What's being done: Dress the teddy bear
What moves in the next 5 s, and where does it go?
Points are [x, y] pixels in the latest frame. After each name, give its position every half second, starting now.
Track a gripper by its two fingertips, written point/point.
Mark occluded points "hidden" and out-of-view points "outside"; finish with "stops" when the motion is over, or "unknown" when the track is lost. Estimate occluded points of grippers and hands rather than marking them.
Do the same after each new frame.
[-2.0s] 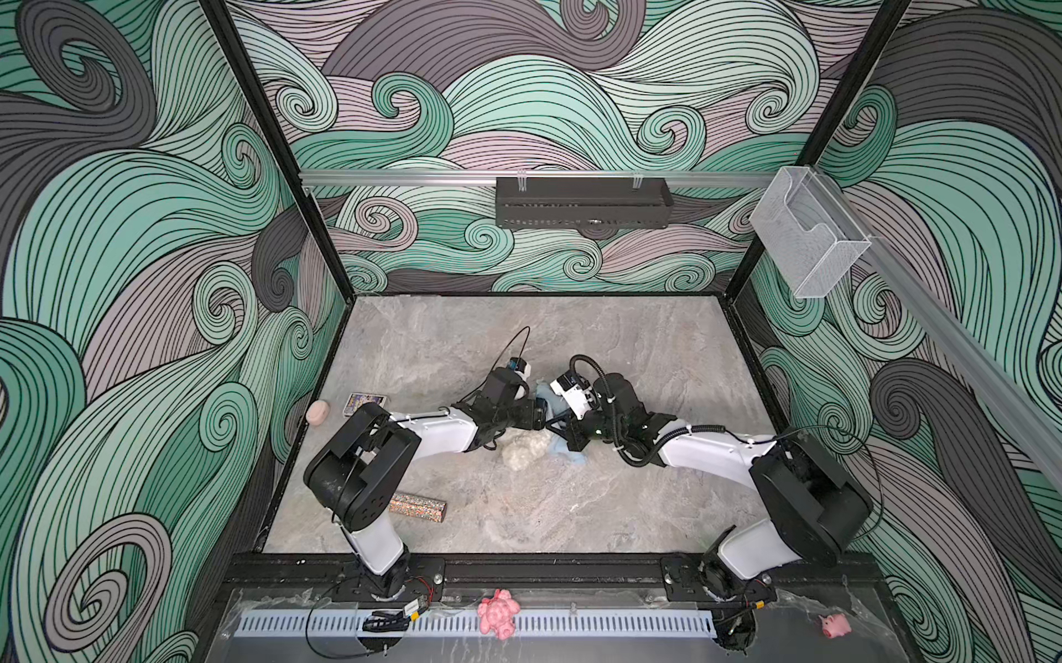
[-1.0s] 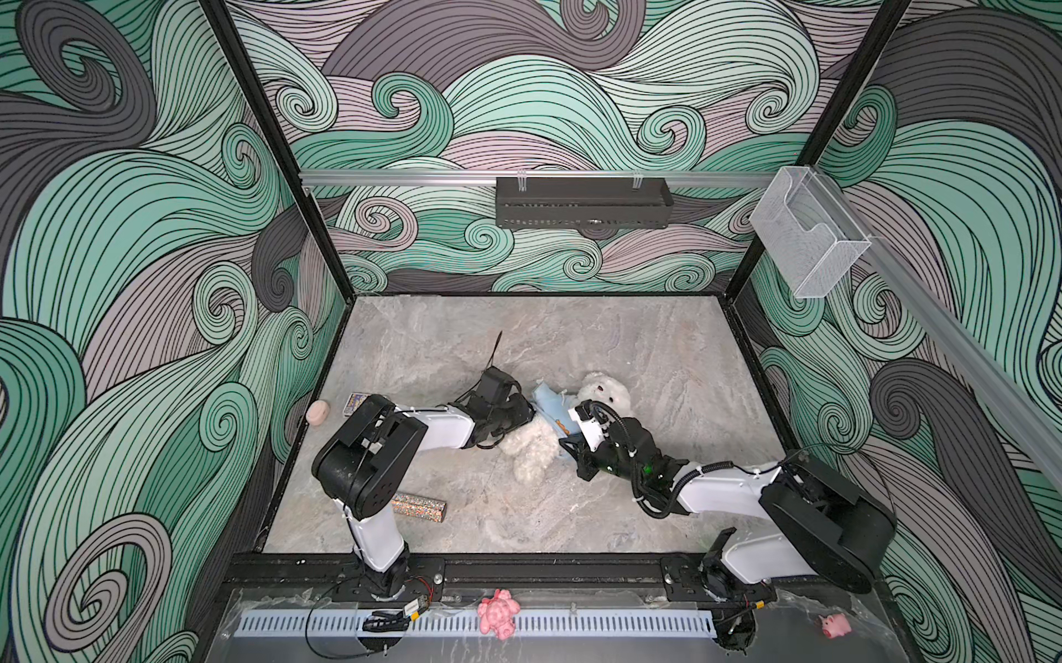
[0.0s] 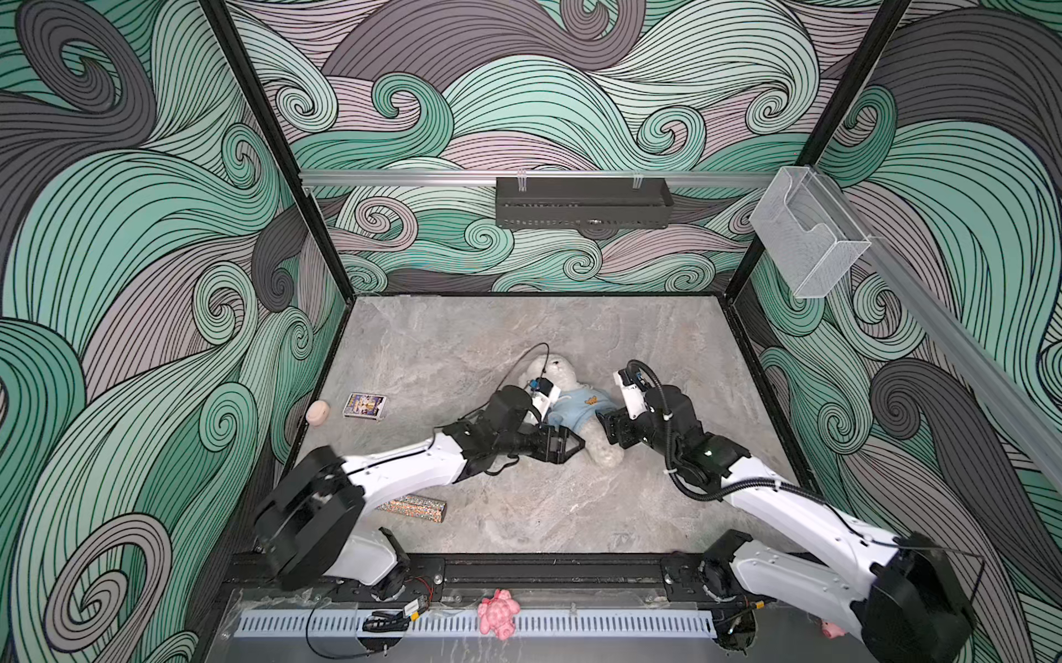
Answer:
light blue teddy shirt: [574, 408] [575, 407] [577, 407] [568, 425] [564, 432] [564, 433] [563, 433] [563, 433] [565, 426] [565, 422] [556, 428]
robot's left gripper: [558, 436]/[582, 443] [493, 397]/[522, 398] [501, 400]/[526, 405] [545, 402]/[556, 425] [560, 416]/[561, 428] [566, 419]/[566, 427] [561, 418]/[560, 428] [566, 415]/[565, 432] [572, 418]/[573, 419] [560, 404]/[560, 404] [553, 413]/[554, 413]
robot's right gripper: [596, 413]/[624, 401] [575, 446]/[603, 422] [588, 429]/[593, 425] [579, 438]/[581, 435] [573, 447]/[574, 444] [572, 447]/[573, 445] [572, 447]/[573, 445] [570, 444]/[572, 442] [575, 445]/[577, 443] [579, 434]/[581, 433] [568, 439]/[577, 429]

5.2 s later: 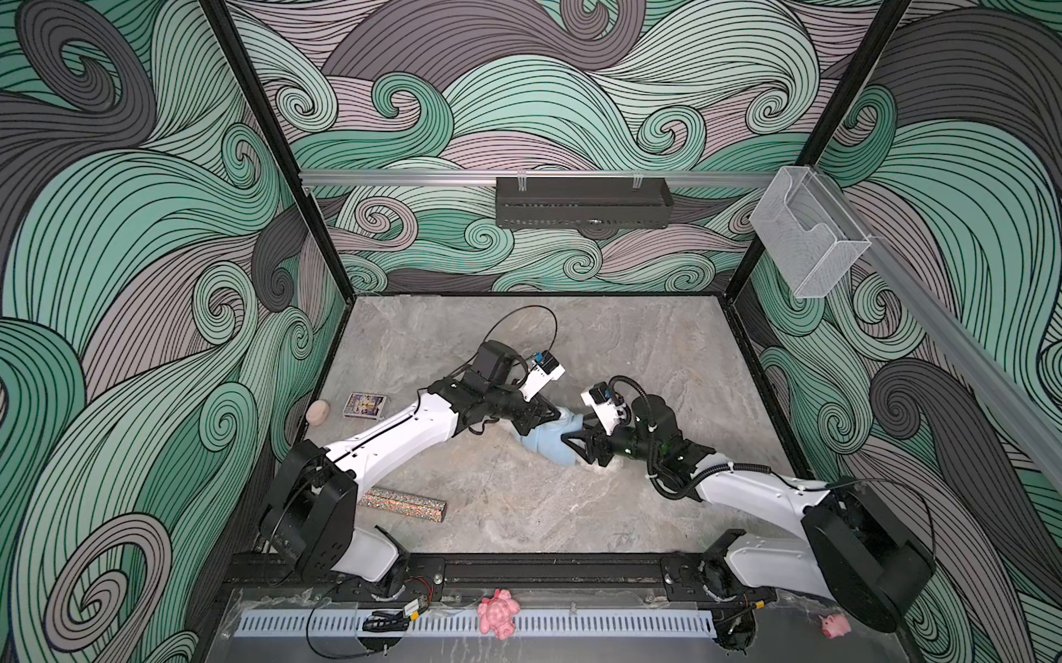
robot's left gripper: [559, 415]/[559, 416] [543, 413]/[544, 414] [546, 431]/[549, 438] [549, 419]/[552, 431] [554, 415]/[557, 426] [554, 422]/[555, 429] [553, 415]/[554, 424] [548, 408]/[550, 420] [542, 414]/[546, 428] [545, 410]/[545, 411] [534, 400]/[534, 400]
robot's right gripper: [562, 437]/[575, 422] [560, 427]/[561, 426] [557, 431]/[558, 430] [556, 433]/[557, 433] [555, 434]/[556, 433] [555, 435]/[556, 434] [555, 434]/[556, 433] [554, 432]/[555, 431] [552, 432]/[553, 431] [554, 423]/[555, 423] [555, 417]/[556, 416]

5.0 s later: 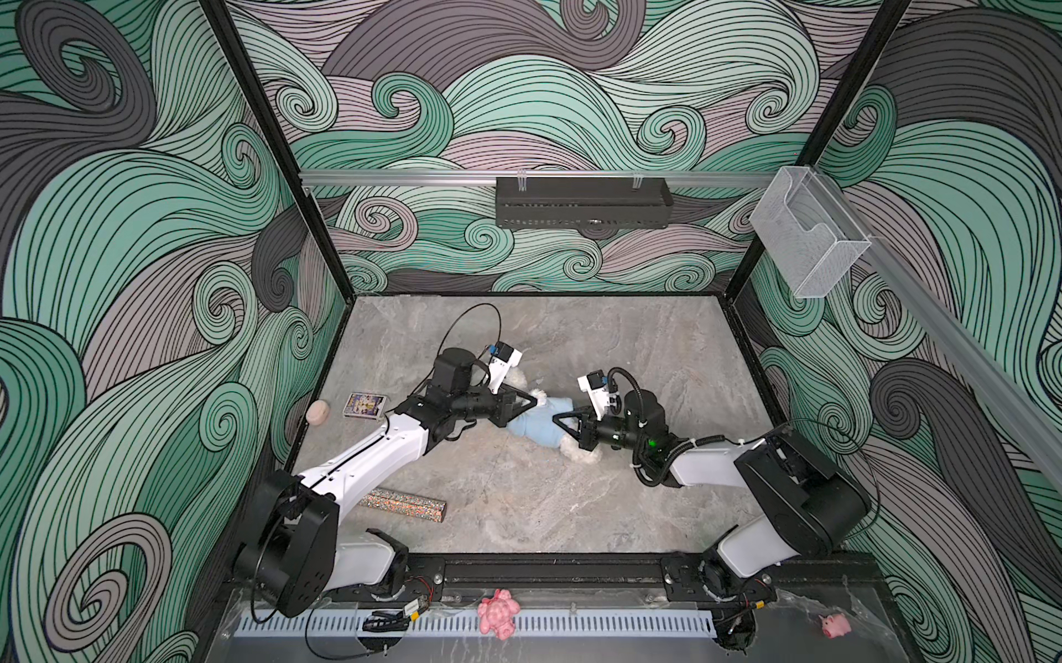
white teddy bear: [539, 416] [548, 419] [556, 419] [553, 416] [549, 413] [546, 409] [539, 415] [535, 412] [531, 404] [528, 394] [525, 385]
light blue teddy shirt: [541, 421] [549, 424] [559, 426] [556, 423] [553, 419] [549, 416] [545, 426] [541, 423] [537, 413] [531, 400] [526, 387]
robot's left gripper: [534, 400]/[534, 400] [532, 406]/[538, 410] [546, 400]/[556, 420] [556, 407]/[560, 421] [557, 405]/[557, 406] [546, 389]/[547, 390] [546, 396]/[547, 396] [552, 399]/[553, 399] [553, 394]/[554, 394] [544, 385]/[545, 385] [529, 380]/[537, 379]
robot's right gripper: [555, 417]/[556, 416] [561, 422]/[562, 421] [562, 429]/[562, 428] [561, 429]/[562, 428] [565, 428]/[566, 427] [567, 419]/[581, 408] [548, 429]/[569, 401] [538, 415]/[560, 397] [543, 411]/[562, 401] [545, 420]/[571, 401] [578, 400]/[608, 383]

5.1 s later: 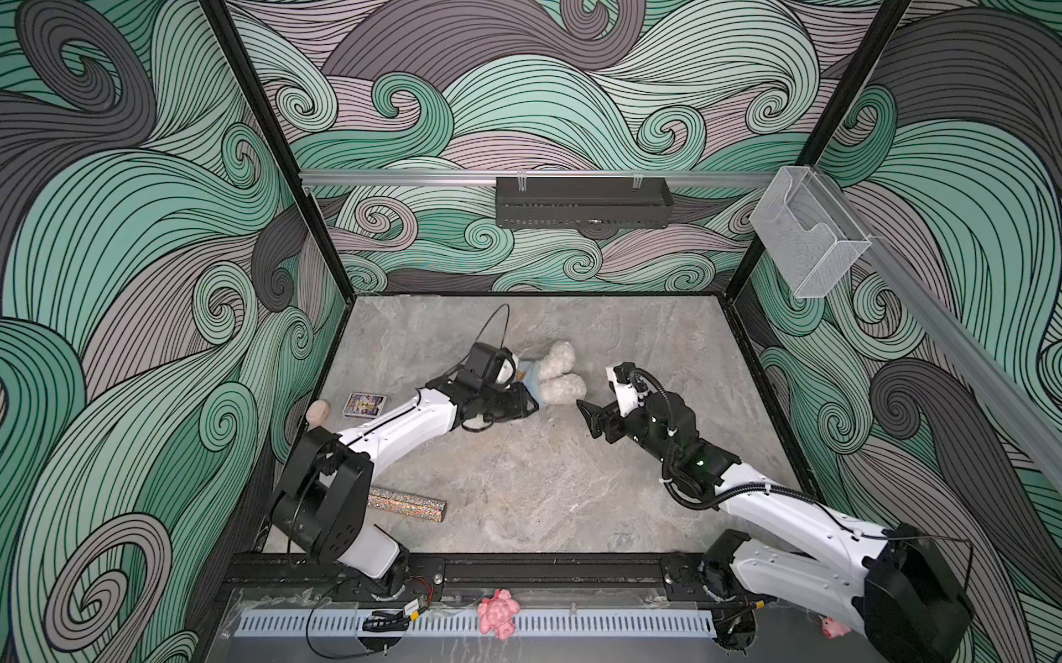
white teddy bear: [524, 383] [520, 407] [519, 413] [524, 422] [529, 425] [533, 424] [533, 427] [533, 423] [531, 421] [523, 428] [521, 431]
light blue teddy shirt: [524, 385] [526, 404] [527, 407] [532, 416] [535, 417] [538, 417] [538, 422] [541, 417] [544, 414] [541, 420] [541, 422]
robot's left gripper: [527, 409]/[538, 406] [485, 374]/[510, 372] [460, 375]/[500, 375] [465, 413]/[492, 410] [495, 401]/[496, 401] [503, 387]/[504, 387] [501, 396]/[502, 396] [490, 388]/[504, 391] [494, 369]/[522, 385] [534, 398]/[545, 416] [539, 404]/[540, 404]
robot's right gripper: [578, 402]/[607, 386] [535, 386]/[554, 375] [540, 417]/[548, 413] [547, 429]/[556, 422] [557, 387]/[580, 366] [552, 406]/[566, 388] [540, 414]/[548, 402] [546, 391]/[547, 390] [553, 402]/[554, 400] [549, 414]/[549, 411] [550, 420]/[554, 408]

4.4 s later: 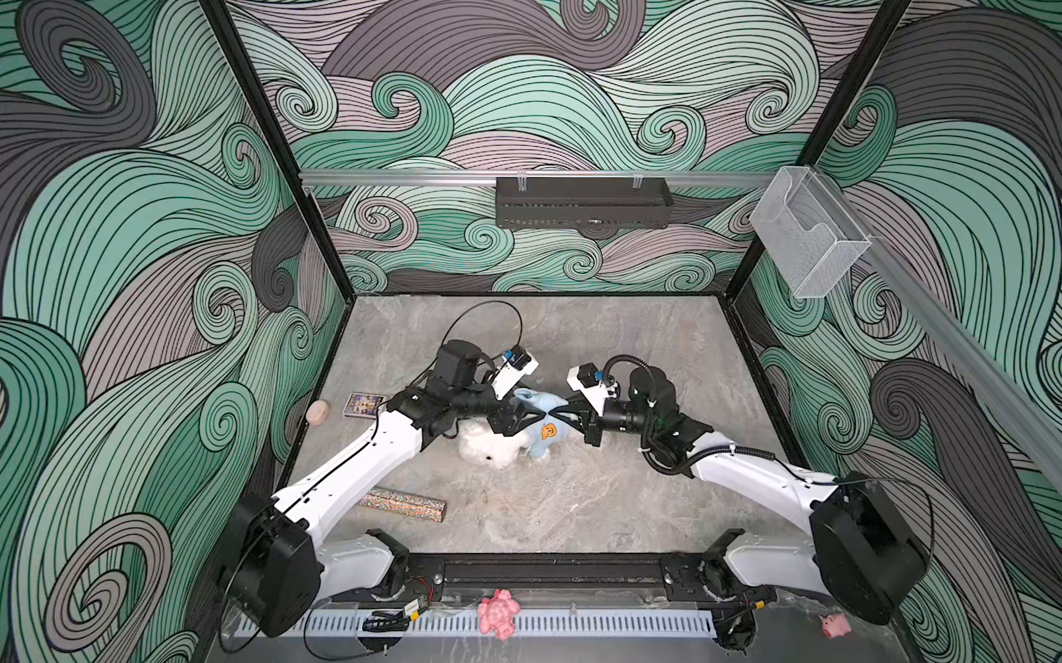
robot's left gripper: [529, 392]/[544, 415] [539, 406]/[540, 407] [538, 411]/[539, 411] [518, 403]/[527, 420] [522, 417]/[523, 417] [528, 426]/[528, 426] [526, 417]/[527, 417] [528, 427]/[528, 427] [534, 428]/[536, 437] [540, 428]/[543, 439] [548, 432]/[548, 433]

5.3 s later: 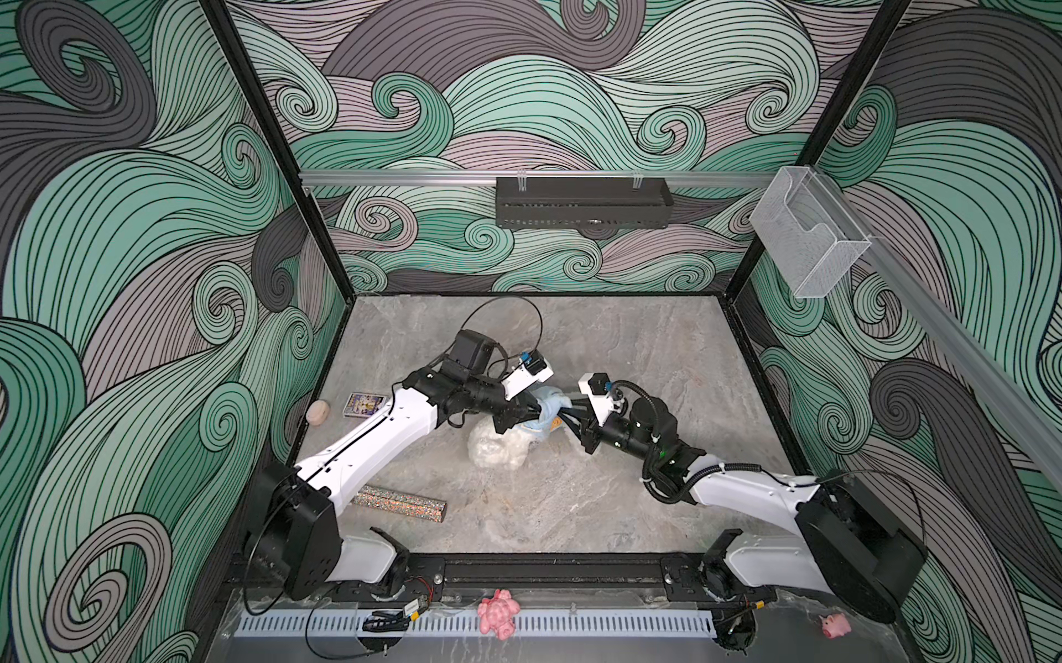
robot's left gripper: [546, 414]/[547, 415] [539, 406]/[539, 406] [530, 401]/[530, 402] [532, 408]/[533, 412] [533, 422]/[533, 424] [543, 424]/[545, 437] [549, 424]/[552, 441] [553, 421]/[553, 422] [543, 393]/[543, 394] [543, 414]/[543, 415] [543, 425]/[543, 426]
robot's right gripper: [556, 408]/[560, 403] [565, 414]/[566, 412] [566, 416]/[567, 414] [562, 428]/[562, 427] [561, 431]/[562, 430] [560, 432]/[561, 430] [555, 428]/[556, 427] [557, 415]/[559, 415] [569, 405]/[570, 404] [563, 420]/[571, 410] [554, 431]/[563, 412]

